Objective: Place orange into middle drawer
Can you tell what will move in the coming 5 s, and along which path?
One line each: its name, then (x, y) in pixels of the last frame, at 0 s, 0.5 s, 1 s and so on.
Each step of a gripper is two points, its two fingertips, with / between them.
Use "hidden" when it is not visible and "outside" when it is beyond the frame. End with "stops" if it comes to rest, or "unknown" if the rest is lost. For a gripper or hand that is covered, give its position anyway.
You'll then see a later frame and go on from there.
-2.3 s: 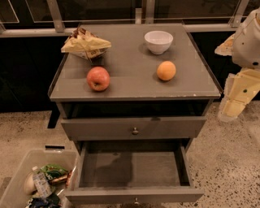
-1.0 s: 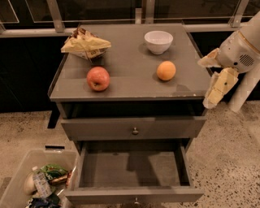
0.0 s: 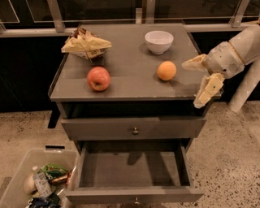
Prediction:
orange: (167, 71) (133, 68) (115, 69) (110, 71) (113, 69) (114, 68) (114, 68) (113, 69) (113, 69) (113, 69) (112, 67)
red apple: (98, 79) (98, 79) (96, 79) (92, 78) (93, 79) (98, 77) (100, 77) (95, 79) (95, 79) (97, 78) (99, 78)
robot gripper: (197, 106)/(183, 65) (180, 94)/(168, 58) (171, 89)/(159, 54) (162, 86)/(150, 51) (147, 82)/(135, 48) (135, 82)/(122, 49) (130, 82)/(118, 49) (126, 84)/(113, 50) (124, 85)/(109, 51) (120, 84)/(107, 53) (114, 79)/(107, 61)

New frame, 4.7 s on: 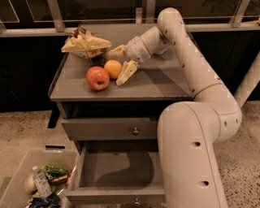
orange: (113, 69) (112, 67) (111, 67) (112, 66) (122, 59) (138, 52) (155, 52) (158, 62) (165, 87) (169, 106) (167, 116)
robot gripper: (118, 83)/(107, 54) (114, 79)/(107, 61) (113, 78)/(107, 61) (113, 77)/(107, 61) (123, 71)/(117, 52) (139, 66)/(133, 44) (155, 69)/(151, 43) (157, 79)/(153, 52) (163, 105)/(159, 75) (167, 125)/(163, 93) (166, 134)/(162, 103)

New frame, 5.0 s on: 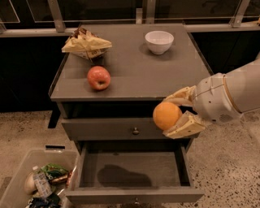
orange: (167, 116) (162, 134) (154, 161) (151, 173) (149, 176) (148, 175) (147, 173) (151, 169) (158, 169) (171, 171) (178, 171)
robot gripper: (166, 134)/(162, 103) (159, 151)/(159, 122) (150, 177)/(152, 151) (148, 189)/(150, 163) (146, 191)/(149, 166) (145, 188)/(148, 165) (143, 186)/(147, 164) (148, 181)/(152, 161) (155, 181)/(159, 161) (167, 181)/(171, 162) (175, 181)/(179, 163)

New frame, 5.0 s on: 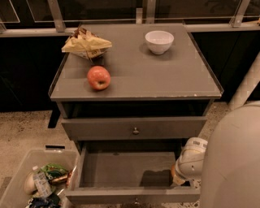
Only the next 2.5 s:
orange: (178, 171) (175, 171) (167, 172) stops
robot gripper: (175, 181)/(179, 163) (172, 181)/(176, 164) (164, 182)/(167, 164) stops

